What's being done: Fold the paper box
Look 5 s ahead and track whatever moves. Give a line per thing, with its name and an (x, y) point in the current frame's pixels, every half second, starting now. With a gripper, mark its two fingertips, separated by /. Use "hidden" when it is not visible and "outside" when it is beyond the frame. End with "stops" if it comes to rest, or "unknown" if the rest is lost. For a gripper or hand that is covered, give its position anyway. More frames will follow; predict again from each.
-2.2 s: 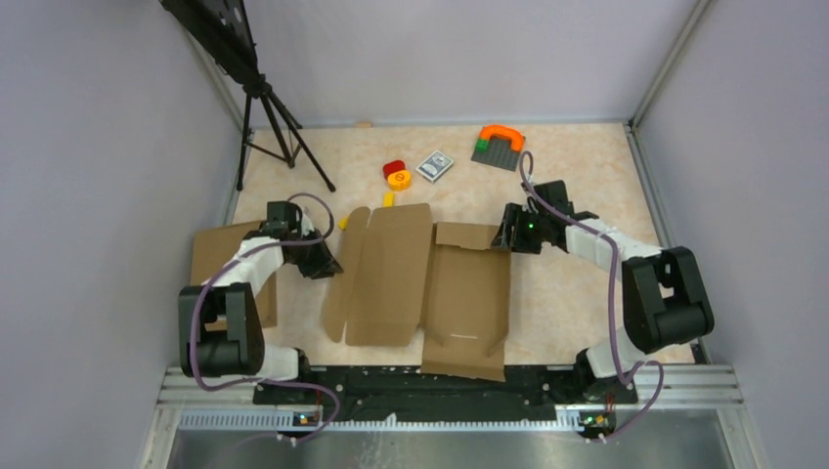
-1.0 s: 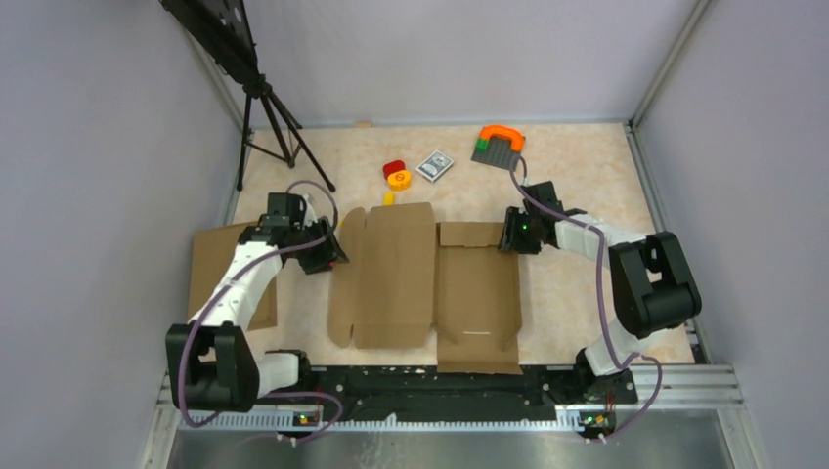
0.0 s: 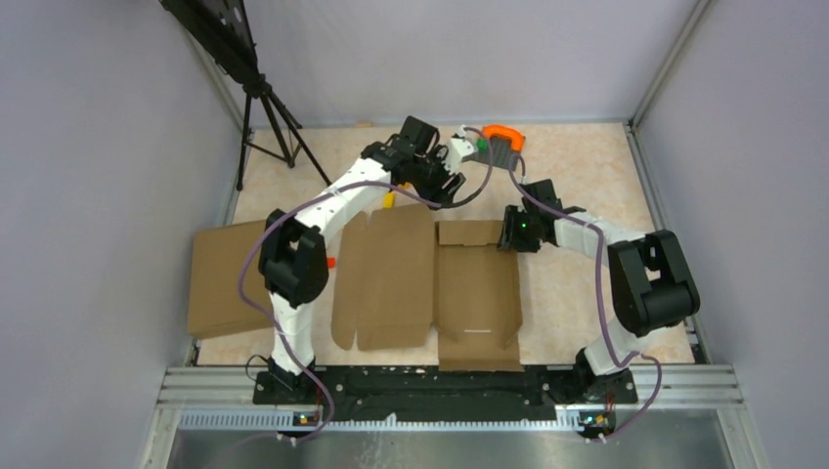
brown cardboard box blank: (427, 284) (432, 286) (438, 290) (444, 293) (446, 293) (448, 294) (450, 296) (453, 300) (461, 304) (455, 305) (452, 306)
robot's left gripper: (440, 190)/(451, 206) (450, 216)/(454, 229) (452, 230)/(452, 230) (455, 231)/(455, 231) (458, 233)/(458, 233) (459, 233)/(462, 241) (467, 235)/(470, 240) (469, 238)/(469, 238) (471, 239)/(471, 239) (461, 235)/(466, 243) (472, 235)/(477, 243)
robot's right gripper: (498, 247)/(510, 249) (498, 246)/(510, 248) (495, 243)/(513, 246) (490, 236)/(517, 240) (490, 233)/(518, 241) (502, 238)/(526, 244) (505, 247)/(526, 252) (507, 252)/(527, 256) (516, 253)/(536, 258) (516, 262)/(529, 266) (515, 263)/(528, 266)

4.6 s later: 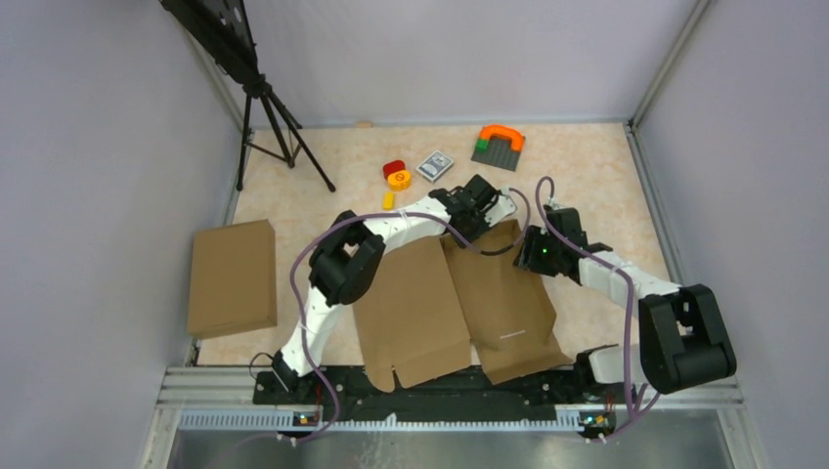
brown cardboard box blank: (452, 306) (452, 306) (457, 308) (455, 304) (449, 294) stops
robot's left gripper: (463, 235)/(467, 242) (475, 237)/(477, 240) (476, 237)/(476, 237) (472, 235)/(472, 235) (448, 222)/(448, 222) (448, 224)/(448, 224) stops
robot's right gripper: (515, 263)/(529, 266) (514, 264)/(527, 267) (513, 261)/(529, 265) (510, 259)/(531, 264) (502, 251)/(533, 252) (453, 275)/(478, 265) (442, 279)/(459, 272) (456, 270)/(463, 269) (447, 276)/(463, 272) (452, 269)/(458, 268) (473, 248)/(493, 247)

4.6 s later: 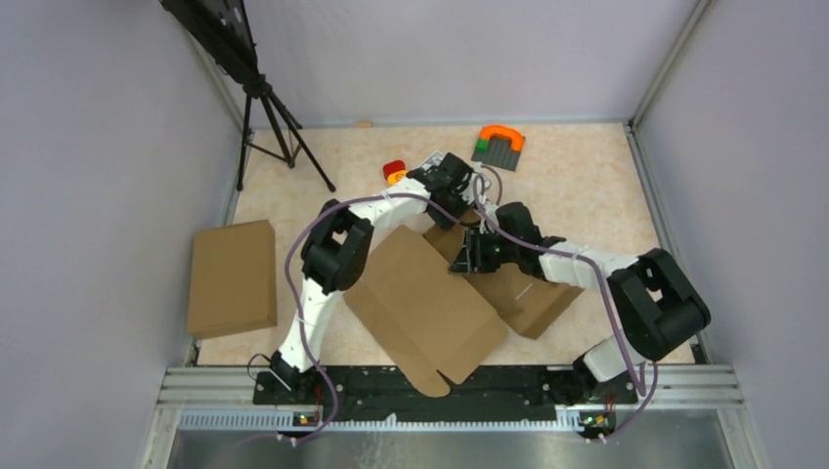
brown cardboard box blank: (453, 290) (452, 293) (450, 295) (449, 298) (443, 294) (435, 291) (436, 292) (440, 296) (443, 297) stops
robot's right gripper: (451, 268)/(461, 267) (487, 238)/(505, 238) (502, 225)/(525, 230) (498, 238)/(511, 240) (497, 240)/(509, 241) (500, 243)/(505, 243) (499, 244)/(504, 244) (497, 244)/(503, 244) (485, 234)/(504, 235) (497, 219)/(514, 223) (492, 220)/(496, 221)

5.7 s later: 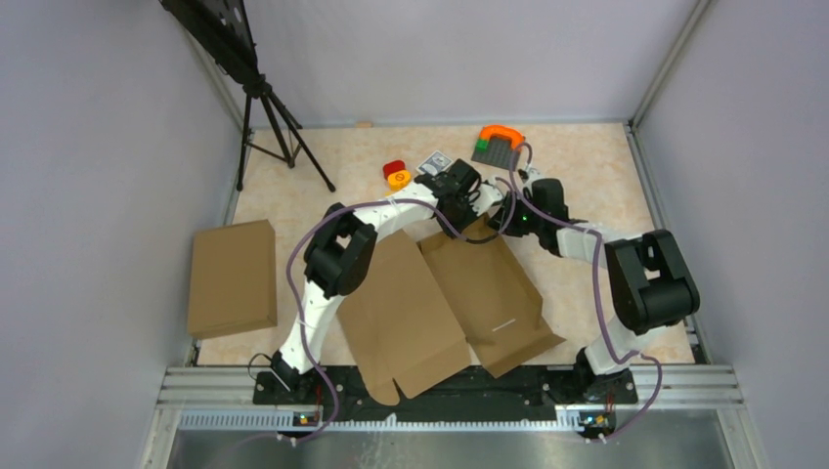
robot's left gripper: (458, 235)/(458, 236) (460, 234)/(460, 234) (462, 234)/(462, 234) (464, 232)/(464, 232) (460, 221)/(466, 231) (453, 222)/(461, 235) (450, 213)/(458, 226) (449, 228)/(454, 236) (448, 231)/(451, 235) (448, 234)/(448, 234) (442, 229)/(442, 229)
robot's right gripper: (486, 224)/(489, 224) (488, 225)/(489, 225) (488, 231)/(506, 235) (500, 247)/(523, 252) (505, 267)/(521, 270) (502, 265)/(527, 269) (509, 254)/(538, 258) (517, 254)/(547, 261) stops

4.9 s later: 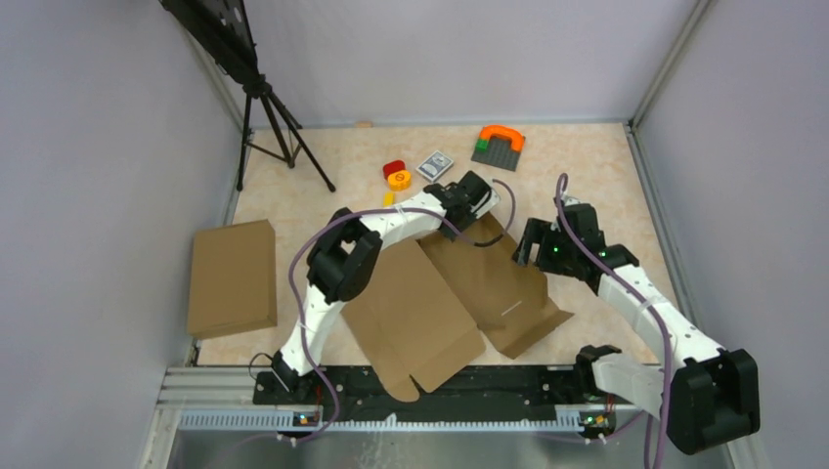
robot's left gripper: (444, 230)/(444, 230) (423, 224)/(423, 224) (401, 231)/(401, 231) (399, 244)/(399, 244) (394, 253)/(394, 253) (394, 254)/(394, 254) (398, 252)/(398, 252) stops
robot's right gripper: (514, 257)/(544, 264) (519, 259)/(549, 266) (537, 253)/(566, 264) (529, 236)/(554, 244) (528, 242)/(550, 248) (531, 245)/(531, 245) (512, 232)/(512, 232) (495, 234)/(507, 236) (491, 239)/(507, 242) (485, 244)/(503, 246) (482, 245)/(502, 245)

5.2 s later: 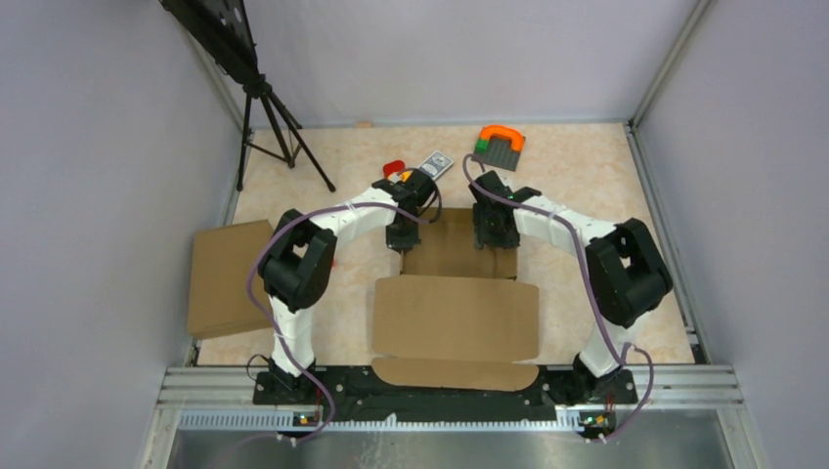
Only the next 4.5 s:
robot's right gripper: (484, 246)/(504, 246) (489, 250)/(509, 249) (471, 239)/(493, 238) (497, 222)/(511, 222) (502, 243)/(531, 246) (512, 226)/(542, 232) (528, 235)/(548, 241) (538, 240)/(539, 240) (521, 222)/(521, 222) (500, 225)/(503, 225)

